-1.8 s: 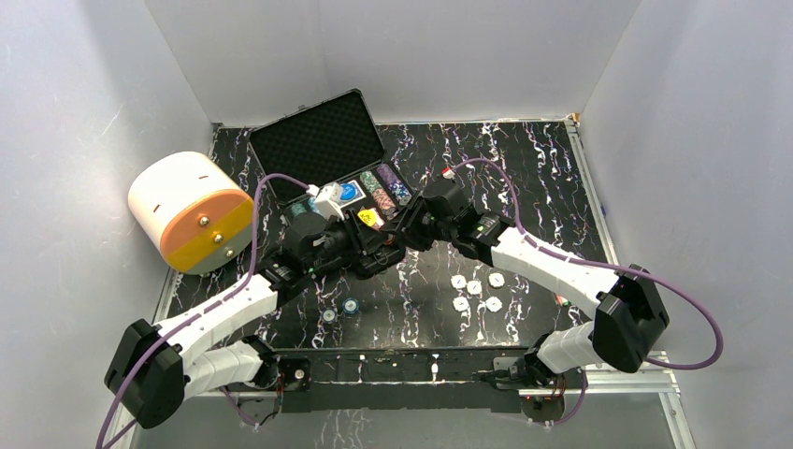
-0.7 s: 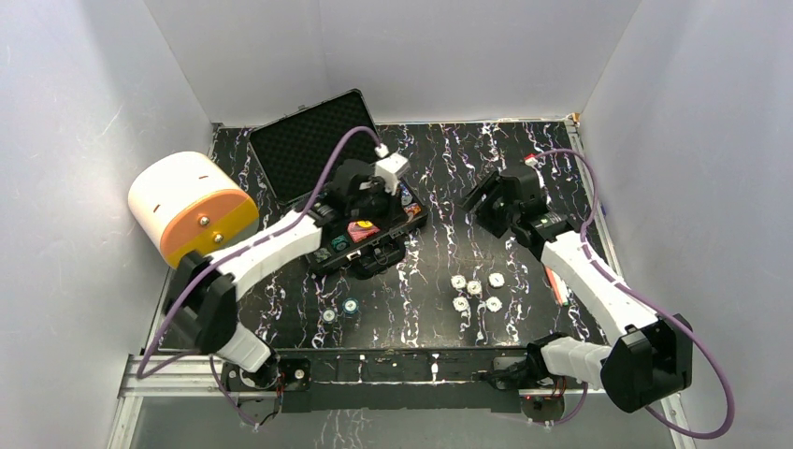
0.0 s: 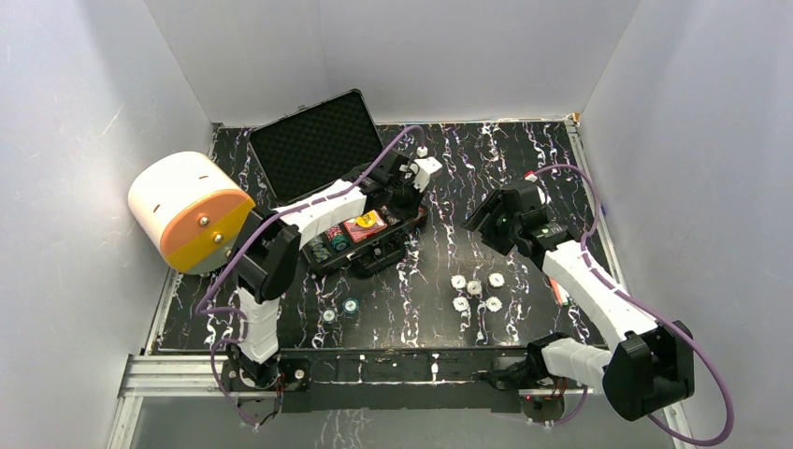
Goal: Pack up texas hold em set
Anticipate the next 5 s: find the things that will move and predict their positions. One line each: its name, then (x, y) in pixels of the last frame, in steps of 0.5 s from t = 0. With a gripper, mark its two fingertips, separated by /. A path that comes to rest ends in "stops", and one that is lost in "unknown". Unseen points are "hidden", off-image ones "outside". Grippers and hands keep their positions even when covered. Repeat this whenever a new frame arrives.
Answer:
white poker chip: (496, 280) (496, 280) (496, 280) (496, 280) (496, 280) (496, 280) (494, 278) (474, 262) (434, 244) (406, 237) (403, 236)
robot's left gripper: (417, 215)/(417, 215) (411, 208)/(411, 208) (413, 200)/(419, 206) (386, 191)/(411, 205) (345, 218)/(377, 226) (340, 225)/(372, 228) (342, 226)/(374, 229) (355, 228)/(385, 230) (381, 237)/(399, 239) (394, 239)/(402, 239) (400, 235)/(400, 235)
robot's right gripper: (463, 223)/(483, 238) (463, 224)/(483, 239) (463, 225)/(483, 240) (474, 238)/(499, 252) (486, 270)/(512, 284) (487, 275)/(507, 285) (488, 272)/(503, 279) (461, 241)/(473, 251) (410, 229)/(419, 241) (400, 225)/(407, 239) (398, 226)/(406, 240)

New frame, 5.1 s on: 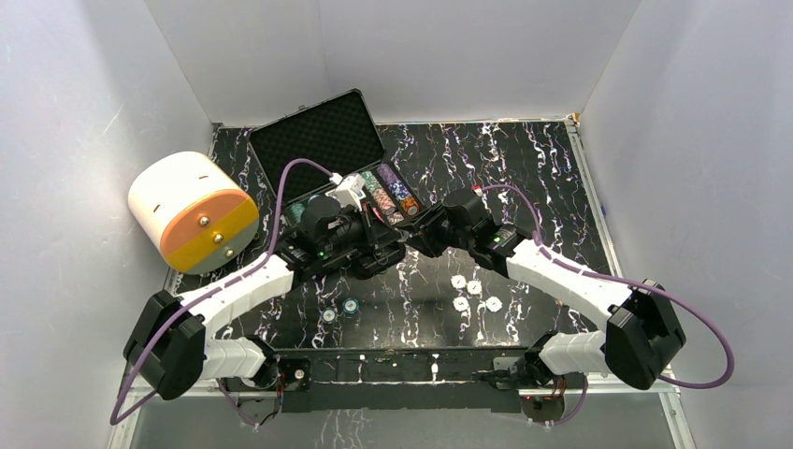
white poker chip: (403, 236) (397, 219) hidden hidden hidden hidden hidden (395, 218) stops
robot's left gripper: (400, 235)/(400, 235) (396, 223)/(396, 223) (399, 218)/(399, 218) (400, 213)/(400, 214) (405, 218)/(405, 219) (395, 215)/(396, 215) (392, 208)/(399, 215) (388, 191)/(406, 206) (345, 225)/(376, 238) stops
robot's right gripper: (398, 226)/(405, 240) (426, 202)/(444, 223) (453, 226)/(472, 246) (452, 228)/(471, 247) (450, 229)/(469, 248) (451, 229)/(469, 248) (450, 229)/(469, 248) (455, 245)/(478, 259) (465, 279)/(488, 285) (466, 289)/(487, 294) (466, 286)/(483, 289)

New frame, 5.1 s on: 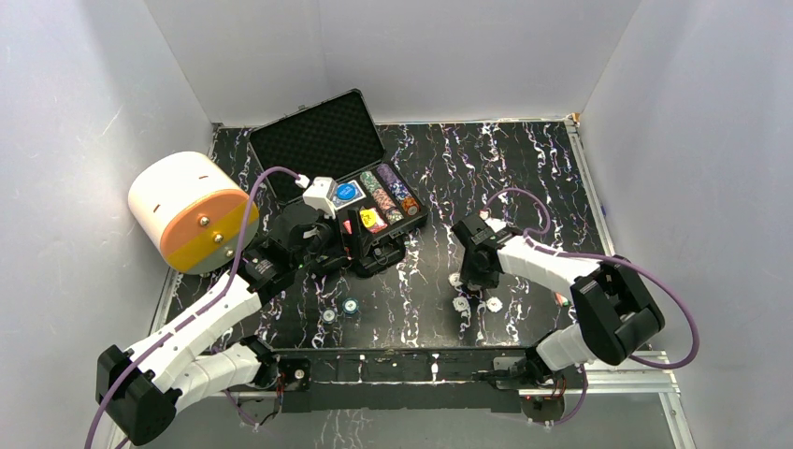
white poker chip: (473, 285) (463, 281) (457, 282) (456, 282) (454, 282) (454, 282) (456, 282) hidden (430, 239) stops
white poker chip: (456, 279) (456, 280) (456, 283) (456, 283) (454, 283) (454, 283) (456, 283) hidden (430, 241) stops
robot's left gripper: (343, 231)/(374, 236) (342, 231)/(374, 236) (343, 232)/(374, 236) (343, 232)/(374, 236) (341, 231)/(373, 235) (341, 231)/(373, 235) (346, 233)/(377, 236) (368, 247)/(392, 249) (398, 245)/(419, 248) (414, 236)/(427, 238) (425, 232)/(425, 232)
robot's right gripper: (468, 282)/(482, 285) (457, 276)/(472, 278) (450, 277)/(466, 279) (444, 277)/(470, 278) (444, 278)/(461, 277) (446, 281)/(462, 280) (448, 272)/(464, 274) (438, 244)/(453, 250) (426, 231)/(437, 242) (421, 229)/(430, 242) (418, 224)/(428, 239)

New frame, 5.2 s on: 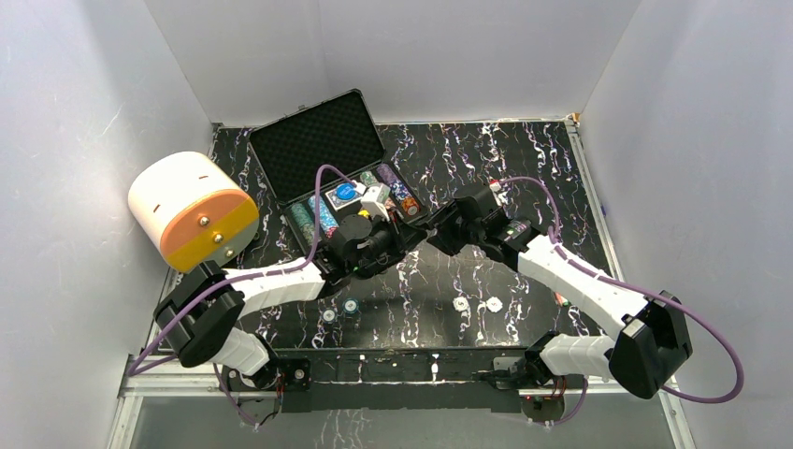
white poker chip: (431, 232) hidden hidden hidden hidden hidden (394, 216) stops
white poker chip: (431, 233) hidden hidden hidden hidden hidden (394, 217) stops
robot's left gripper: (425, 232)/(425, 232) (418, 224)/(418, 225) (400, 225)/(400, 225) (398, 218)/(398, 218) (390, 212)/(395, 218) (374, 194)/(397, 211) (326, 156)/(365, 167) (276, 137)/(322, 143) (273, 147)/(319, 152) (278, 149)/(324, 154) (287, 152)/(331, 156)
robot's right gripper: (417, 223)/(428, 239) (447, 204)/(473, 223) (459, 215)/(486, 233) (456, 217)/(484, 234) (452, 219)/(479, 236) (448, 226)/(477, 242) (400, 275)/(429, 276) (330, 310)/(354, 295) (319, 321)/(340, 303) (324, 319)/(337, 306) (345, 310)/(358, 300)

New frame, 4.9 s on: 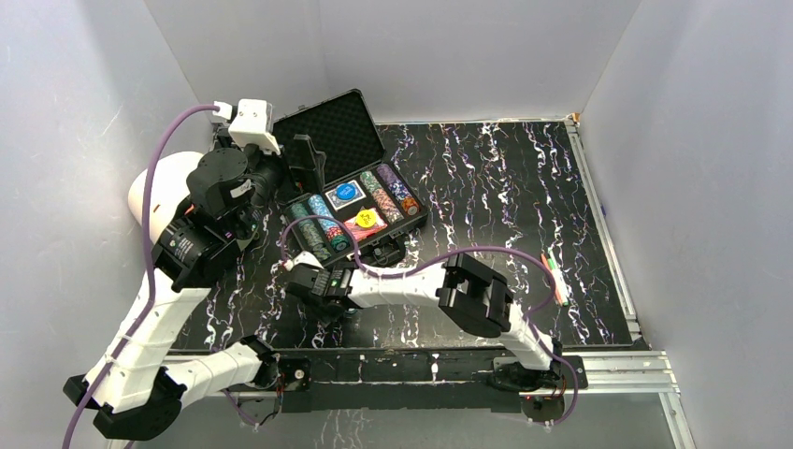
robot's left gripper: (278, 149)/(324, 154) (301, 165)/(342, 168) (310, 224)/(347, 221) (365, 240)/(383, 244) (379, 235)/(385, 236) (378, 233)/(383, 234) (379, 234)/(380, 235) (360, 227)/(361, 227) (331, 254)/(332, 254) (327, 261)/(327, 261) (322, 257)/(322, 257)
robot's right gripper: (326, 317)/(338, 306) (355, 293)/(369, 286) (394, 255)/(409, 259) (389, 225)/(399, 236) (381, 226)/(389, 238) (378, 227)/(386, 240) (375, 226)/(383, 239) (403, 210)/(418, 229) (421, 228)/(438, 247) stops

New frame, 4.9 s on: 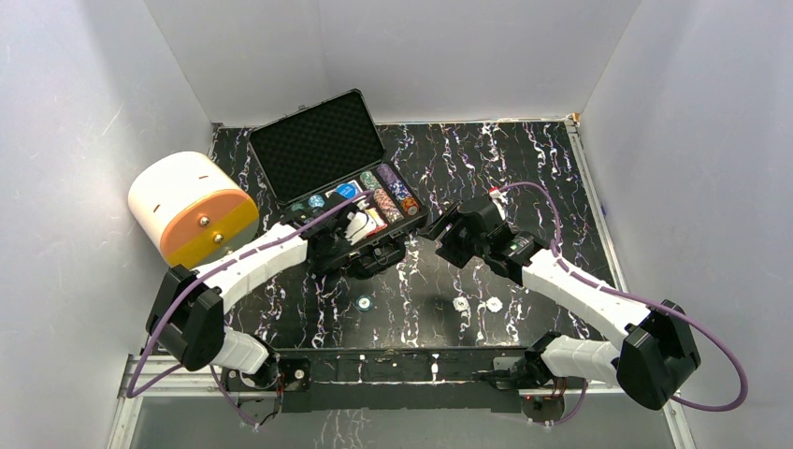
blue poker chip: (364, 303) (364, 303) (364, 303) (364, 303) hidden hidden hidden hidden (409, 255) (398, 248) (397, 246)
robot's left gripper: (320, 254)/(322, 256) (319, 248)/(326, 257) (313, 188)/(348, 204) (296, 164)/(339, 172) (290, 167)/(333, 173) (291, 168)/(333, 173) (292, 173)/(334, 177) (326, 228)/(361, 230) (367, 255)/(392, 259) (385, 253)/(396, 254) (391, 247)/(391, 247)
robot's right gripper: (420, 231)/(437, 250) (420, 232)/(437, 250) (395, 252)/(420, 260) (359, 298)/(383, 288) (355, 309)/(377, 295) (356, 306)/(370, 297) (371, 297)/(385, 290) (403, 262)/(419, 264) (401, 242)/(412, 250) (391, 239)/(401, 248) (387, 238)/(398, 249)

